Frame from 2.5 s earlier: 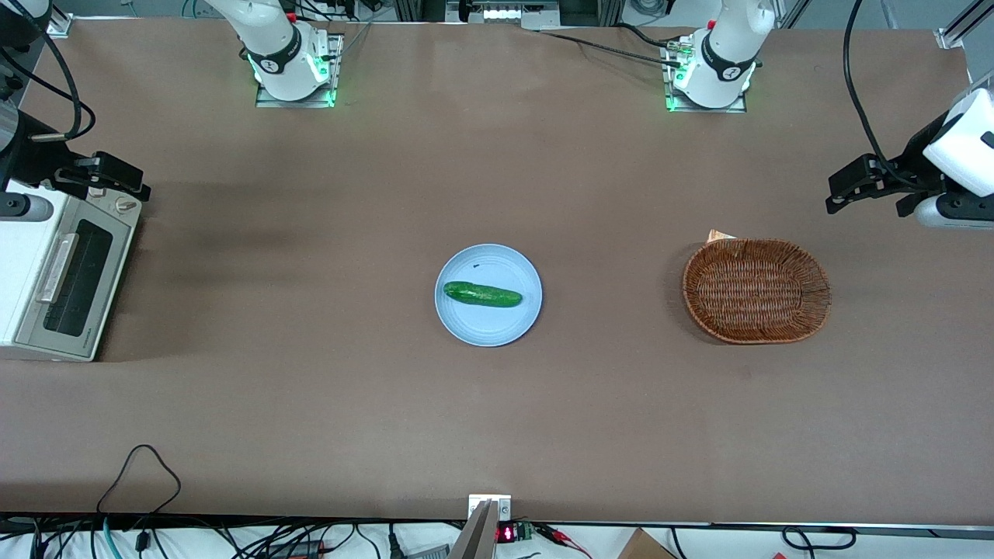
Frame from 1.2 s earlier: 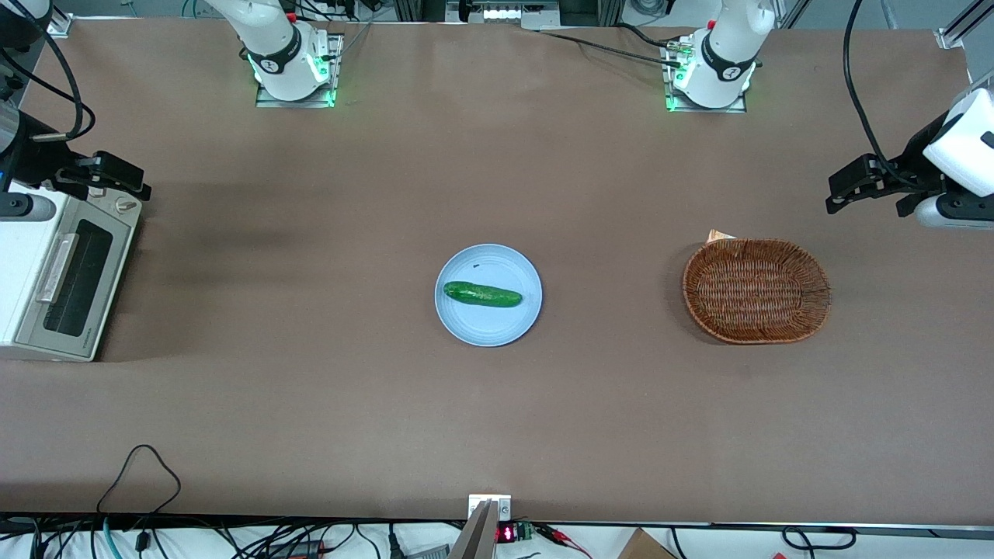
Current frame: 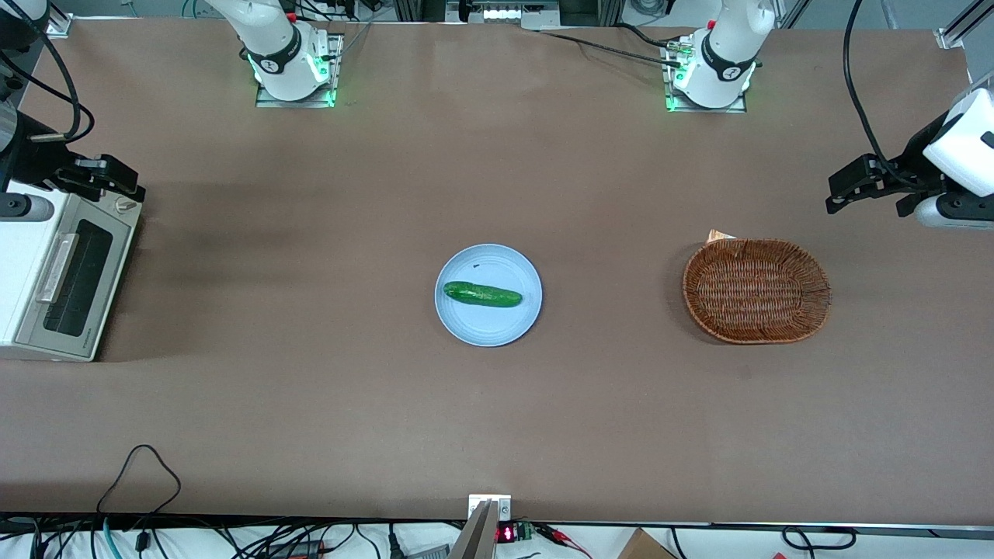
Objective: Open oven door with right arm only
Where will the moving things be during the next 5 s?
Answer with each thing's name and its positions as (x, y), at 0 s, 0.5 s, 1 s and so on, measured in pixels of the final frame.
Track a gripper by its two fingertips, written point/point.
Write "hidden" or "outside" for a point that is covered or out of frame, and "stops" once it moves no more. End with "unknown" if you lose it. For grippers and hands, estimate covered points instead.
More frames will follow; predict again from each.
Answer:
left gripper: (143, 200)/(144, 189) (127, 202)/(130, 192) (127, 200)/(130, 191) (120, 196)/(124, 187) (121, 196)/(124, 186) (119, 210)/(122, 199) (99, 240)/(101, 231) (66, 262)/(71, 251) (57, 269)/(62, 257) stops

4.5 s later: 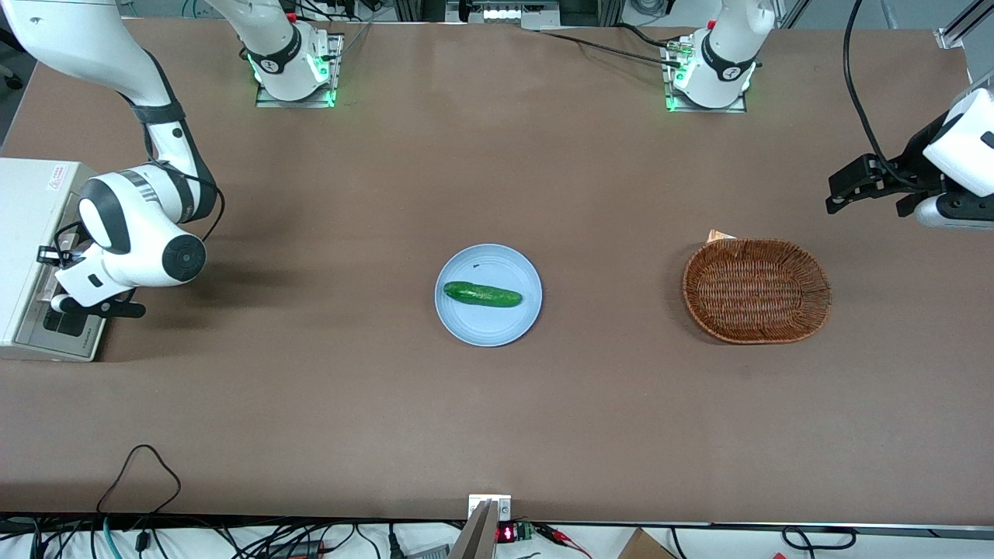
toaster oven door: (75, 276) (75, 276) (75, 276) (81, 277) (103, 279) (125, 283) (133, 286) (140, 289) stops
left gripper: (56, 273)/(61, 261) (56, 273)/(61, 261) (56, 273)/(61, 261) (66, 274)/(71, 261) (102, 277)/(107, 264) (136, 282)/(141, 270) (152, 287)/(156, 275) (168, 292)/(171, 280) (177, 296)/(180, 283) (184, 295)/(187, 283) (205, 289)/(208, 278)

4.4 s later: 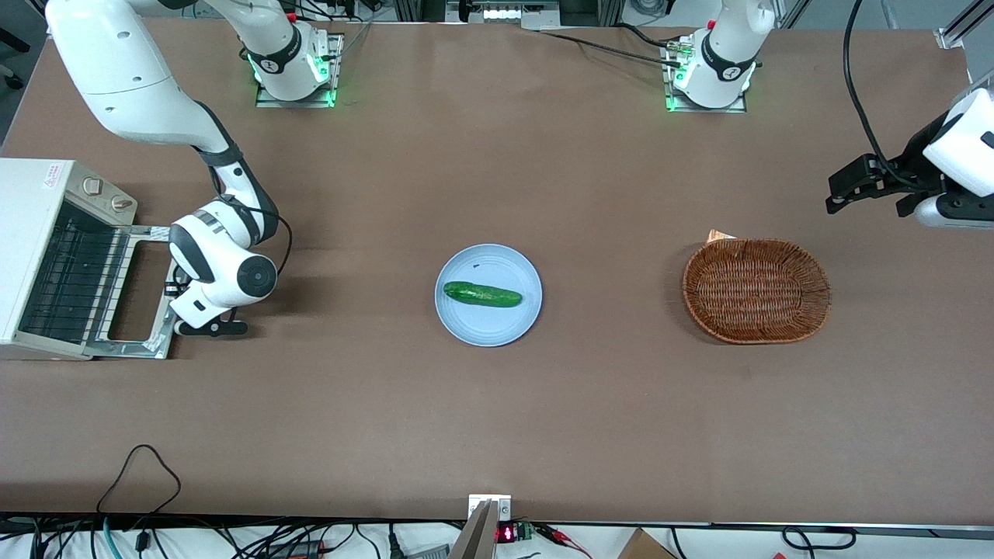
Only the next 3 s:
left gripper: (179, 297)/(182, 284) (200, 291)/(203, 279) (222, 285)/(225, 274) (222, 273)/(225, 262) (180, 250)/(183, 239) (176, 232)/(179, 221) (176, 220)/(179, 210)

